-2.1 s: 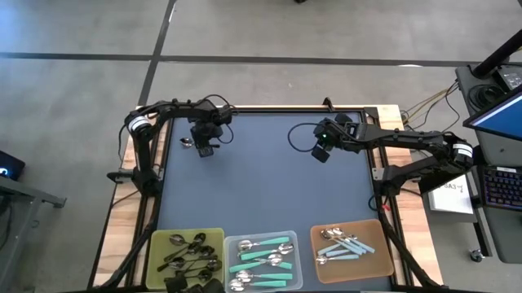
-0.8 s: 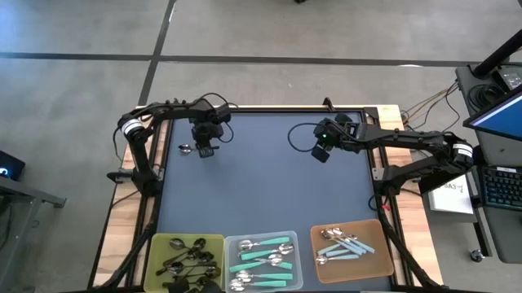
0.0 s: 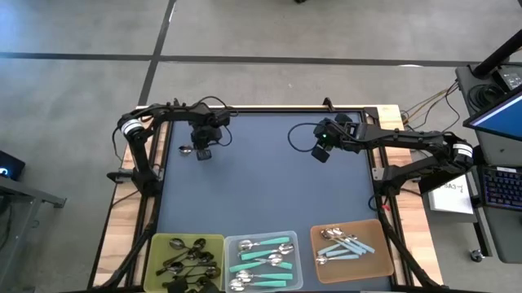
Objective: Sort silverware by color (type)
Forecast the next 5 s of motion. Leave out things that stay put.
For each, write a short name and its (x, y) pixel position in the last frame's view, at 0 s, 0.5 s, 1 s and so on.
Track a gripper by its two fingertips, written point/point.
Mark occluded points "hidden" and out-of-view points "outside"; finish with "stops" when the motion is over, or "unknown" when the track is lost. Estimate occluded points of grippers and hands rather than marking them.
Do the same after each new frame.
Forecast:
black-handled spoon: (198, 147) (194, 143) (193, 164) (189, 212) hidden hidden hidden (184, 267) stops
robot's left gripper: (198, 146)/(198, 146) (197, 140)/(197, 140) (196, 163)/(196, 163) (193, 211)/(193, 211) (186, 253)/(186, 253) (189, 250)/(197, 256) (222, 223)/(226, 231) (237, 186)/(240, 193) (216, 173)/(216, 178) (210, 174)/(210, 178) (210, 174)/(211, 179)

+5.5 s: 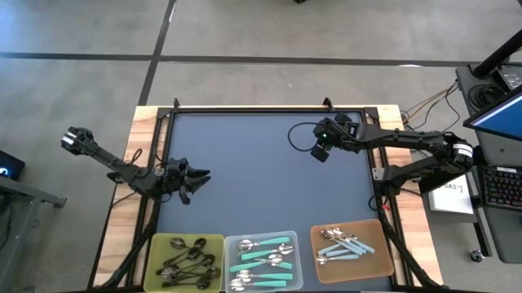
robot's left gripper: (210, 172)/(210, 177) (205, 171)/(204, 176) (198, 165)/(197, 169) stops
robot's right gripper: (319, 136)/(322, 132) (319, 136)/(322, 132) (319, 136)/(322, 132) (319, 136)/(322, 132) (336, 135)/(340, 132) (350, 124)/(354, 122) stops

